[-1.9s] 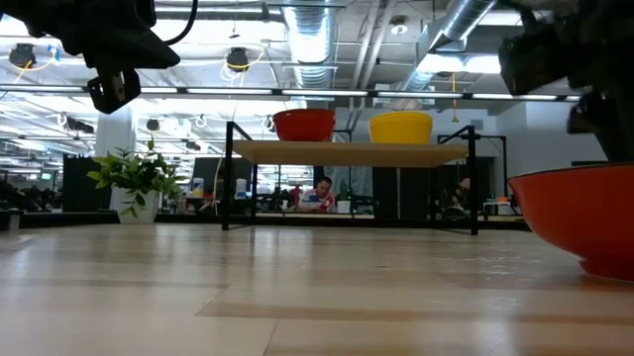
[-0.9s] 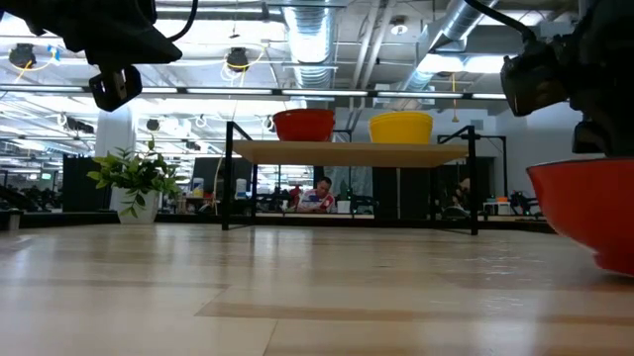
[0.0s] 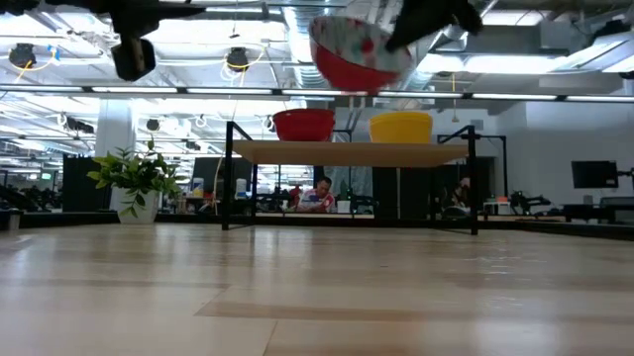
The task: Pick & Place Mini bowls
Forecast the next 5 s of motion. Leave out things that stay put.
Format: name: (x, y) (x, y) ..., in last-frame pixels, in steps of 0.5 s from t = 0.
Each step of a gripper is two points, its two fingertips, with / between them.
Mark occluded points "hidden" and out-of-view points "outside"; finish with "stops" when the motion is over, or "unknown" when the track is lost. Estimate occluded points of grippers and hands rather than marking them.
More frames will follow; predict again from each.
red mini bowl with patterned interior: (361, 55) (335, 0) (331, 0) (329, 0) (329, 0) (328, 0) (323, 0) (316, 0) (309, 0) (296, 2) (300, 11)
robot's left gripper: (206, 8)/outside outside outside outside outside outside outside outside outside (272, 4)/(273, 3) (277, 17)/(278, 16)
robot's right gripper: (399, 53)/(399, 53) outside outside outside outside outside outside outside outside outside outside

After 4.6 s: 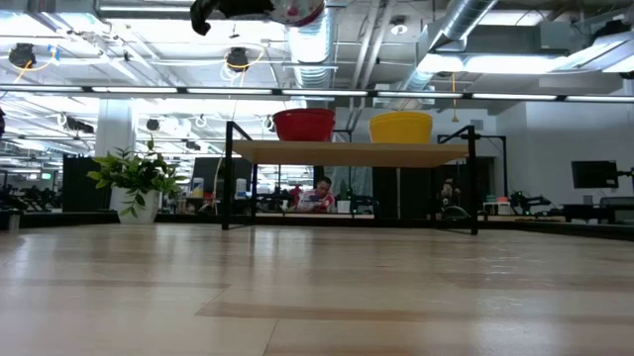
red mini bowl with patterned interior: (293, 2) (301, 13) (316, 45) (307, 82) (303, 91) (308, 104) (309, 106) (305, 111) (304, 114) stops
robot's left gripper: (272, 7)/(272, 7) (281, 23)/(281, 23) (290, 54)/(291, 54) (280, 86)/(281, 86) (276, 94)/(276, 94) (281, 98)/(281, 98) (282, 105)/(282, 105) (277, 108)/(278, 108) (275, 112)/(275, 111) (277, 115)/(279, 115) (276, 115)/(282, 112)
robot's right gripper: outside outside outside outside/(527, 1) outside stops

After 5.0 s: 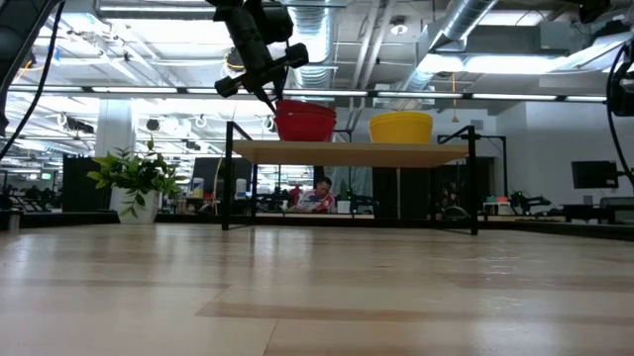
robot's left gripper: (276, 114)/(282, 112) (272, 91)/(279, 87) (290, 96)/(296, 92) (286, 107)/(290, 104) (285, 105)/(289, 103) (281, 103)/(285, 101) (329, 46)/(333, 42) (337, 95)/(341, 92) (330, 104)/(334, 101) (328, 103)/(332, 100) (277, 4)/outside

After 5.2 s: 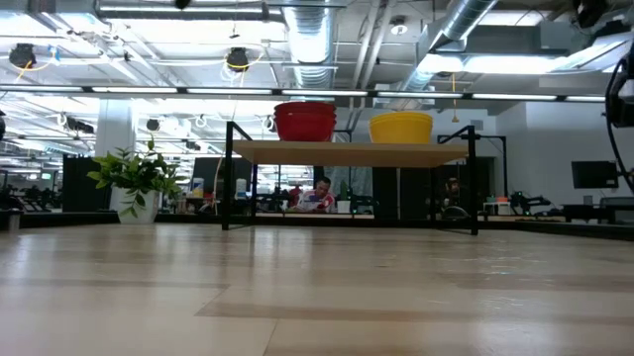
robot's left gripper: outside outside outside (138, 10)/(133, 3) (151, 26)/(147, 19) (146, 27)/(141, 20) (146, 27)/(141, 20) (149, 52)/(144, 46) (153, 51)/(148, 45) (153, 46)/(148, 40) (153, 45)/(148, 39)
robot's right gripper: outside outside (558, 3)/(547, 19) (557, 17)/(546, 33) (558, 27)/(547, 42) (560, 1)/(546, 21) (516, 42)/(509, 56) (507, 53)/(499, 66) (499, 80)/(492, 91) stops

